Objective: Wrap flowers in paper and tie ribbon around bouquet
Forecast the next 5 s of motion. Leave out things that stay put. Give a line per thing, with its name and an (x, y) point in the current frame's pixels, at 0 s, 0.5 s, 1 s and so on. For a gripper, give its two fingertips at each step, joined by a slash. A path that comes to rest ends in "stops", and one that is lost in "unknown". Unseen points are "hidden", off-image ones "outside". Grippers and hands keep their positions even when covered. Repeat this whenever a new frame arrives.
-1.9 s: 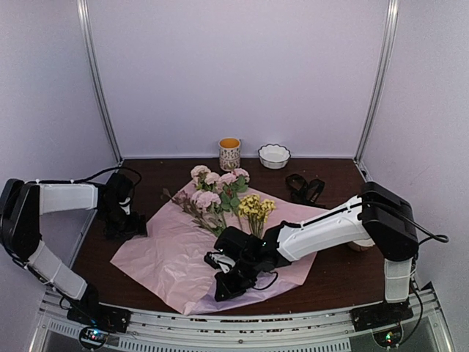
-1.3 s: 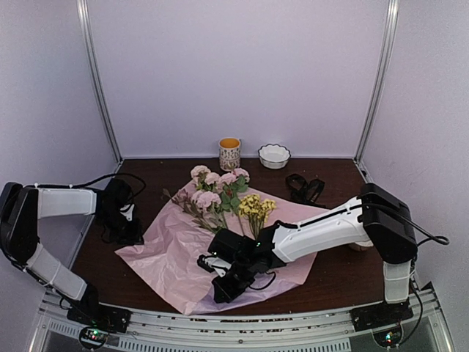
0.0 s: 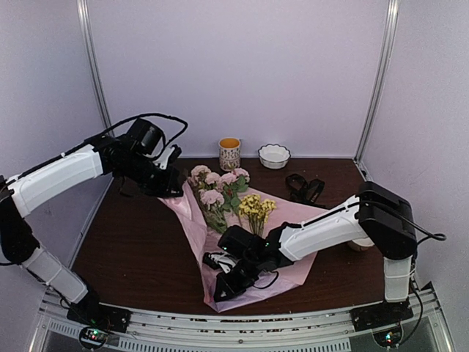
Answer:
pink and purple wrapping paper: (247, 242) (252, 239) (254, 237) (254, 235) (254, 235) (254, 234) (255, 233) (255, 233) (255, 235) stops
robot's left gripper: (182, 195)/(182, 195) (221, 184)/(221, 184) (233, 189)/(233, 189) (236, 188)/(236, 188) (238, 187)/(238, 187) (233, 186)/(239, 186) (217, 152)/(232, 156) (236, 241)/(241, 248) (233, 274)/(237, 287) (238, 266)/(243, 284) (251, 293)/(251, 306)
robot's right gripper: (216, 299)/(217, 299) (231, 291)/(232, 291) (249, 268)/(252, 268) (241, 223)/(254, 222) (235, 222)/(251, 218) (255, 236)/(255, 236) (264, 247)/(264, 247) (263, 247)/(263, 247) (263, 249)/(263, 249) (257, 249)/(257, 249) (257, 250)/(257, 250)

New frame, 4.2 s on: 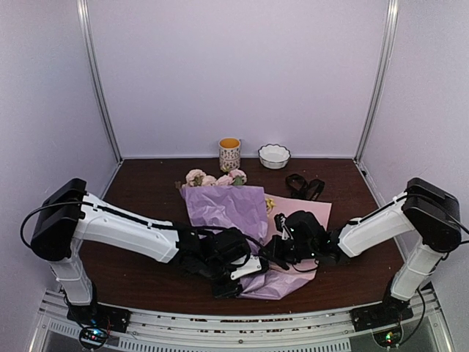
robot's left gripper: (236, 279)/(240, 295) (248, 264)/(252, 278) (257, 296)/(255, 311) (265, 285)/(264, 296) (265, 294)/(264, 302) (252, 247)/(254, 258) (203, 222)/(209, 228) (157, 196)/(167, 199) (165, 204)/(184, 205) (176, 211)/(191, 209) (186, 207)/(187, 207)

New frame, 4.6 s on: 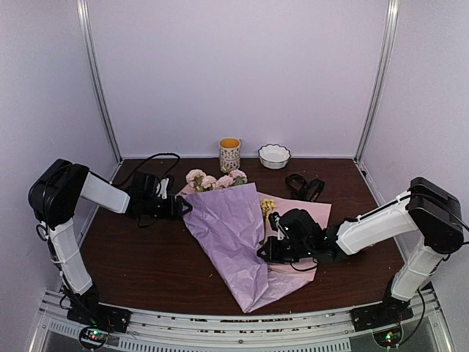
pink flowers: (220, 205) (219, 205) (219, 205) (219, 206) (218, 206) (218, 207) (218, 207) (218, 208) (216, 208) (212, 209) (210, 210)
robot's left gripper: (179, 210)/(192, 208) (186, 207)/(187, 207) (186, 208)/(186, 208) (186, 208)/(186, 208) (185, 210)/(186, 210) (180, 202)/(183, 202) (156, 194)/(172, 190) (186, 236)/(202, 231) (193, 237)/(193, 237) (166, 229)/(174, 228) (176, 243)/(191, 243)
robot's right gripper: (258, 254)/(258, 254) (253, 252)/(254, 252) (245, 262)/(252, 262) (251, 282)/(257, 282) (261, 286)/(261, 286) (258, 288)/(258, 288) (259, 293)/(259, 293) stops

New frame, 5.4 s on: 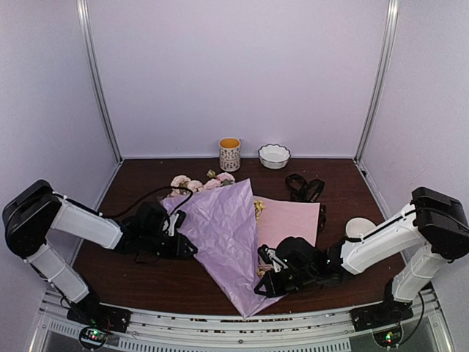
robot's right gripper: (255, 292)/(255, 292) (256, 292)/(256, 292) (269, 273)/(275, 271) (211, 265)/(211, 265) (195, 260)/(195, 260) (213, 277)/(214, 277) (233, 306)/(233, 306) (241, 316)/(241, 316) (209, 271)/(209, 271) (229, 298)/(229, 298) (252, 315)/(254, 314)

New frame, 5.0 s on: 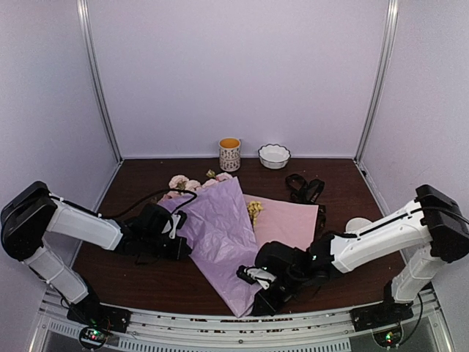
pink and purple wrapping paper: (242, 239) (241, 239) (240, 239) (241, 240) (242, 242) (243, 242) (243, 243) (243, 243) (243, 242) (238, 243) (231, 246)
robot's left gripper: (190, 251)/(190, 251) (189, 251)/(189, 251) (189, 251)/(189, 251) (185, 250)/(189, 250) (180, 221)/(189, 224) (214, 213)/(225, 217) (218, 220)/(229, 224) stops
robot's right gripper: (253, 314)/(255, 313) (251, 240)/(265, 237) (246, 230)/(246, 230) (249, 235)/(249, 235) (249, 239)/(249, 239) (250, 239)/(251, 239) (270, 221)/(278, 220) (310, 242)/(320, 245) (301, 236)/(304, 237) (277, 217)/(277, 217) (223, 238)/(223, 238)

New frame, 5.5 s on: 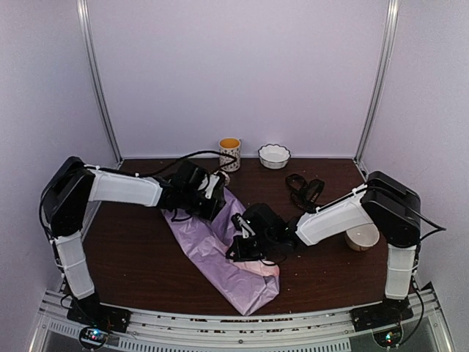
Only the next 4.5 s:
pink and purple wrapping paper: (225, 248) (226, 248) (224, 246) (221, 245) (217, 245) (216, 244) (212, 243) (203, 242) stops
robot's left gripper: (215, 210)/(229, 215) (185, 221)/(199, 224) (194, 223)/(207, 226) (189, 216)/(204, 219) (170, 206)/(188, 209) (176, 227)/(186, 227) (179, 223)/(179, 223) (176, 224)/(176, 224) (179, 222)/(179, 222) (179, 219)/(179, 219)
robot's right gripper: (227, 257)/(227, 257) (229, 254)/(229, 254) (203, 233)/(204, 233) (202, 256)/(202, 256) (202, 255)/(202, 255) (202, 255)/(202, 255) (205, 257)/(214, 256) (219, 290)/(226, 285) (212, 279)/(217, 274) (204, 306)/(204, 305)

